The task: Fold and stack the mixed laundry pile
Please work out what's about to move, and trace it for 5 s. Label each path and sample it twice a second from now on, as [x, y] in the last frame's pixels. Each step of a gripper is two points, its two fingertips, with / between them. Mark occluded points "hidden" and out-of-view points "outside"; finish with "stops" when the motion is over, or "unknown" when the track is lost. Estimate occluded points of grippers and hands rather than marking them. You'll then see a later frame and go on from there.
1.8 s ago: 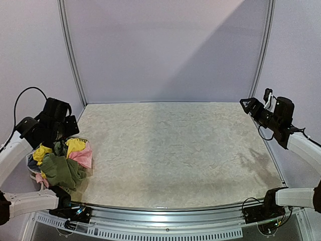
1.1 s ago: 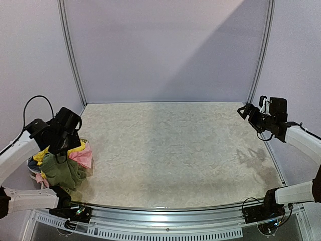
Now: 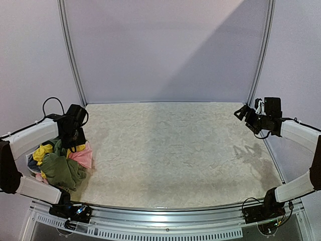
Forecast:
yellow shorts: [60, 153] [61, 152] [56, 140] [56, 129] [62, 119] [85, 111] [130, 119] [162, 136] [158, 141] [153, 147] [152, 149]
olive green garment: [62, 168] [60, 167] [55, 161] [48, 166] [44, 170] [47, 168] [50, 167] stops
robot's left gripper: [70, 143]/[79, 141] [72, 140]/[72, 140] [51, 118]/[51, 118] [36, 99]/[36, 99] [42, 77]/[42, 77] [70, 48]/[70, 48] [152, 57]/[152, 57] [182, 101]/[182, 101] [163, 106]/[163, 106] [153, 118]/[153, 118] [153, 120]/[153, 120]
robot's right gripper: [235, 113]/[246, 124] [235, 113]/[246, 124] [235, 114]/[246, 124] [234, 111]/[245, 121] [234, 107]/[244, 115] [233, 106]/[243, 114] [237, 107]/[247, 116] [242, 109]/[251, 116] [208, 132]/[213, 124] [190, 140]/[193, 134] [188, 144]/[189, 139]

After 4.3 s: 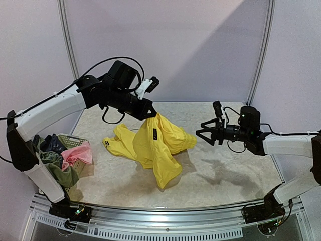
robot's left gripper: [155, 114]/[155, 114] [152, 119]/[152, 119] [153, 120]/[153, 120] [152, 119]/[152, 119] [150, 119]/[150, 119] [149, 120]/[149, 120] [147, 120]/[147, 120] [146, 119]/[146, 119] [146, 119]/[146, 119] [146, 119]/[146, 119] [141, 117]/[154, 124]
robot's right gripper: [196, 133]/[201, 126] [189, 142]/[191, 136] [187, 146]/[187, 143] [186, 146]/[185, 146] [184, 134]/[188, 128] [180, 140]/[184, 142] [182, 141]/[184, 144] [182, 144]/[185, 148] [184, 138]/[180, 144] [178, 140]/[178, 142] [181, 129]/[181, 129]

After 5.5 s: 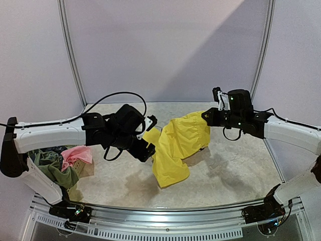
yellow shorts: [170, 144] [172, 144] [172, 144] [172, 139] [177, 126] [171, 114] [171, 126] [171, 138] [178, 152] stops
robot's left gripper: [139, 140]/[154, 153] [146, 161]/[157, 170] [157, 172]/[159, 173] [145, 155]/[145, 155] [118, 128]/[118, 128] [98, 96]/[98, 96] [66, 53]/[66, 53] [104, 50]/[104, 50] [120, 105]/[134, 115] [114, 116]/[129, 123] [129, 150]/[141, 159]
robot's right gripper: [202, 115]/[203, 115] [204, 116]/[205, 116] [205, 117]/[205, 117] [207, 113]/[207, 113] [214, 91]/[214, 91] [216, 67]/[216, 67] [225, 18]/[225, 18] [223, 66]/[224, 66] [215, 109]/[231, 115] [214, 115]/[230, 119] [218, 128]/[235, 131]

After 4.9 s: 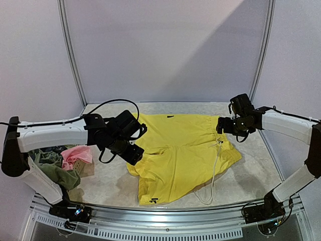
yellow shorts: [178, 152] [178, 152] [177, 152] [170, 150] [170, 151] [170, 151] [167, 150] [169, 149] [174, 143] [176, 148] [176, 147]
robot's left gripper: [128, 149]/[141, 158] [130, 162]/[141, 170] [137, 164]/[137, 164] [117, 147]/[120, 148] [114, 150]/[130, 158] [129, 180]/[142, 193] [133, 188]/[144, 201] [136, 191]/[136, 191] [131, 171]/[131, 171] [133, 174]/[133, 174] [130, 173]/[130, 173]
robot's right gripper: [217, 128]/[235, 131] [218, 126]/[236, 129] [219, 129]/[237, 132] [222, 130]/[240, 133] [226, 148]/[241, 151] [220, 159]/[234, 163] [217, 160]/[226, 162] [223, 161]/[225, 161] [229, 147]/[234, 148] [221, 159]/[235, 163] [224, 171]/[233, 175]

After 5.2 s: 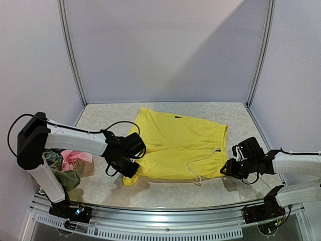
yellow shorts: [176, 147] [176, 145] [177, 144] [180, 143] [182, 137] [187, 134] [190, 133] [191, 132] stops
robot's left gripper: [130, 172]/[130, 172] [130, 174]/[130, 174] [128, 169]/[129, 169] [133, 159]/[133, 160] [137, 135]/[137, 135] [152, 117]/[152, 117] [152, 118]/[152, 118] [156, 111]/[157, 113] [139, 103]/[149, 112] [143, 115]/[152, 120] [141, 139]/[150, 143]
robot's right gripper: [221, 171]/[227, 173] [222, 169]/[222, 169] [232, 159]/[232, 159] [236, 157]/[236, 157] [237, 135]/[237, 135] [246, 129]/[246, 130] [243, 123]/[243, 124] [241, 121]/[242, 121] [233, 112]/[236, 113] [230, 110]/[237, 113] [218, 111]/[227, 113]

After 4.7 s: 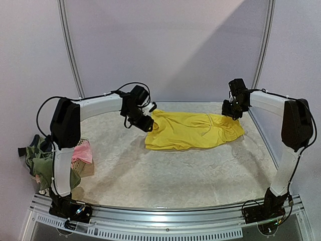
yellow shorts: [192, 130] [192, 130] [191, 131] [189, 131] [185, 130] [183, 130] stops
robot's left gripper: [143, 126]/[151, 130] [142, 143]/[152, 146] [149, 144]/[149, 144] [143, 143]/[143, 143] [137, 144]/[137, 144] [131, 142]/[133, 142] [134, 122]/[144, 125] [142, 111]/[151, 112] [142, 119]/[147, 118] [147, 111]/[147, 111] [138, 104]/[144, 103]
robot's right gripper: [223, 113]/[229, 115] [222, 112]/[234, 114] [217, 113]/[222, 114] [218, 120]/[222, 121] [219, 118]/[223, 119] [214, 118]/[220, 120] [215, 104]/[230, 108] [222, 125]/[238, 130] [223, 123]/[238, 129] [224, 122]/[239, 128] [226, 123]/[242, 129]

